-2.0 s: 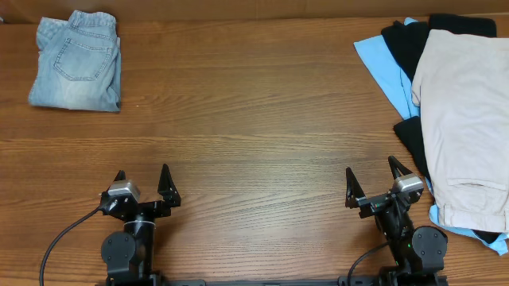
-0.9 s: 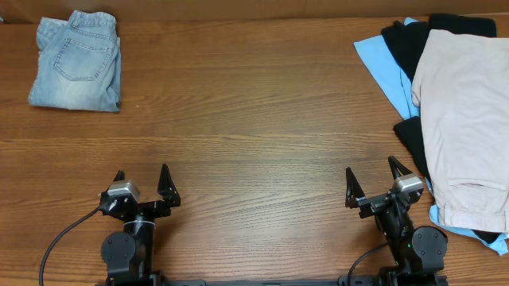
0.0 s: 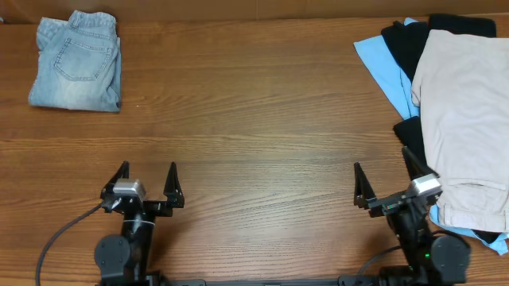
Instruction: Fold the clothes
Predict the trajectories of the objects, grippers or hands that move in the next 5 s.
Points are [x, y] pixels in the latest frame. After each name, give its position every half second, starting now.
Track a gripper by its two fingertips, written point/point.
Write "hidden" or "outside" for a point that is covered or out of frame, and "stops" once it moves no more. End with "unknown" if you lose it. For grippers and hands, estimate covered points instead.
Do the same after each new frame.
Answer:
beige shorts: [469, 127] [469, 127] [469, 127] [469, 127] [469, 127] [445, 124] [416, 119] [386, 115] [315, 141] stops
robot's left gripper: [129, 165]/[171, 165] [124, 128]/[167, 128] [158, 129]/[189, 124] [168, 126]/[197, 121] [168, 123]/[196, 119] [167, 120]/[196, 117] [170, 102]/[196, 100] [110, 80]/[149, 74] [89, 82]/[132, 73] [114, 77]/[154, 74] [211, 66]/[242, 75]
robot's right gripper: [358, 162]/[404, 146] [357, 104]/[403, 91] [356, 85]/[394, 85] outside [507, 184]/outside outside [474, 127]/[474, 127] [302, 110]/[302, 110] [203, 178]/[207, 174] [252, 124]/[277, 122] [302, 97]/[335, 103]

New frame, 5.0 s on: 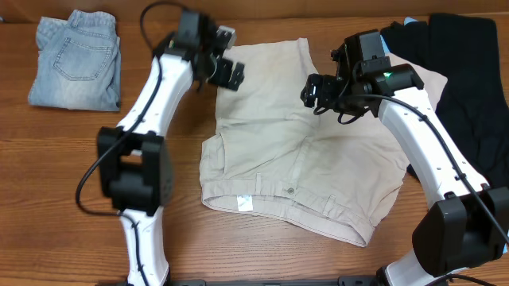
beige shorts: [315, 141] [315, 141] [315, 141] [315, 141] [308, 140] [276, 134] [243, 128] [237, 127] [244, 130] [272, 140] [272, 140]
robot's left gripper: [211, 66]/[242, 75] [214, 50]/[244, 55] [216, 53]/[239, 57] [215, 58]/[236, 62] [225, 66]/[233, 68] [210, 72]/[210, 72] [107, 88]/[124, 86] [126, 39]/[156, 37] [182, 18]/[215, 26] [219, 15]/[253, 28] [273, 59]/[301, 76]
robot's right gripper: [302, 97]/[335, 103] [303, 97]/[335, 103] [304, 97]/[337, 103] [305, 97]/[337, 103] [305, 97]/[337, 103] [305, 98]/[338, 103] [306, 96]/[337, 102] [314, 153]/[345, 162] [331, 180]/[333, 180] [363, 182]/[386, 196] [361, 168]/[388, 184]

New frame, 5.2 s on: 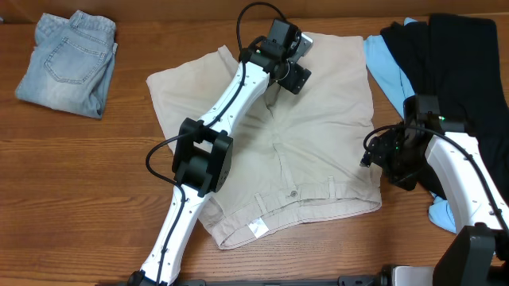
beige shorts: [272, 141] [272, 141] [234, 130] [226, 132] [218, 133] [236, 123] [272, 105] stops
robot's left gripper: [279, 62]/[303, 77] [287, 75]/[287, 75] [212, 78]/[212, 78] [173, 80]/[197, 80] [160, 25]/[203, 26] [157, 19]/[200, 20] [157, 19]/[200, 20] [155, 45]/[200, 49] [151, 97]/[198, 96] [143, 151]/[172, 124] [149, 164]/[167, 136]
robot's right gripper: [361, 164]/[388, 180] [361, 159]/[388, 174] [350, 145]/[374, 157] [318, 119]/[339, 126] [316, 116]/[331, 119] [320, 109]/[320, 109] [364, 39]/[380, 43] [360, 66]/[392, 78] [362, 122]/[397, 133] [356, 143]/[396, 162] [349, 145]/[387, 164]

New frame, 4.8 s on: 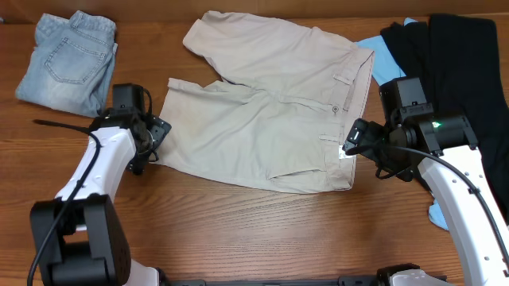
beige shorts: [272, 107] [272, 107] [272, 107] [272, 107] [275, 107] [273, 100] [259, 126] [255, 122] [256, 115] stops
robot's left gripper: [142, 162]/[160, 133] [157, 165]/[169, 147] [164, 157]/[164, 156] [164, 158]/[164, 157] [164, 160]/[164, 160] [133, 121]/[133, 121] [109, 137]/[109, 137] [139, 104]/[139, 103] [171, 77]/[171, 77] [171, 71]/[194, 55] [158, 68]/[194, 54]
robot's right gripper: [348, 145]/[387, 164] [348, 153]/[385, 172] [337, 174]/[365, 194] [327, 179]/[348, 196] [341, 191]/[344, 194] [344, 172]/[347, 173] [348, 206]/[352, 208] [350, 175]/[353, 177] [358, 137]/[360, 139] [348, 97]/[376, 120] [346, 105]/[380, 124]

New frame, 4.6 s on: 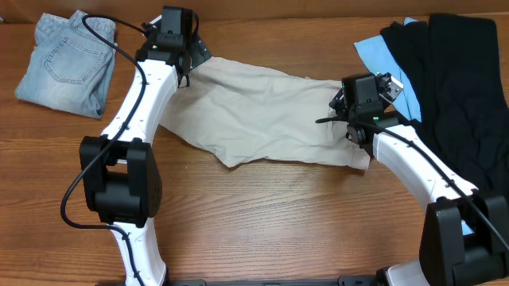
beige shorts: [258, 115] [258, 115] [258, 115] [258, 115] [257, 115] [240, 119] [228, 124] [226, 126] [236, 125] [277, 121] [284, 118]
robot's left gripper: [167, 71]/[196, 50] [157, 72]/[194, 61] [173, 92]/[209, 88] [197, 100]/[198, 100] [199, 103]/[200, 103] [174, 119]/[175, 119] [155, 130]/[185, 121] [153, 92]/[187, 82] [157, 84]/[190, 75] [157, 83]/[191, 74] [176, 96]/[184, 94]
robot's right gripper: [346, 96]/[376, 119] [348, 108]/[383, 127] [340, 127]/[375, 144] [338, 123]/[372, 140] [337, 122]/[371, 139] [337, 123]/[371, 140] [318, 123]/[350, 136] [309, 121]/[335, 133] [318, 128]/[320, 130] [370, 123]/[373, 124] [340, 94]/[343, 95]

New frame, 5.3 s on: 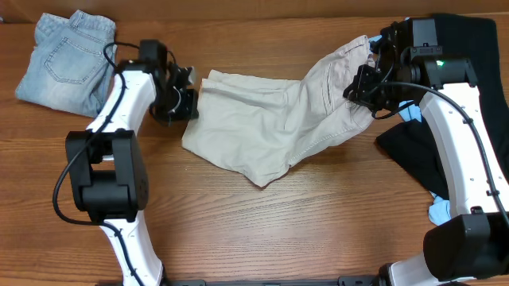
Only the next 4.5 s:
beige shorts: [282, 118] [284, 117] [282, 116] [266, 118] [256, 119] [249, 120] [243, 122] [243, 122] [241, 122] [239, 122]
robot's left gripper: [197, 114]/[197, 114] [203, 119]/[204, 119] [204, 119]/[204, 119] [207, 117]/[207, 117] [214, 118]/[214, 118] [214, 119]/[214, 119] [146, 94]/[177, 86] [192, 99]/[225, 105] [187, 115]/[218, 121] [206, 116]/[211, 117]
robot's right gripper: [346, 94]/[349, 95] [364, 92]/[367, 93] [327, 97]/[330, 97] [280, 92]/[282, 92] [239, 105]/[242, 105] [203, 101]/[233, 107] [249, 93]/[284, 104] [301, 83]/[334, 99] [305, 82]/[338, 99] [305, 82]/[338, 98]

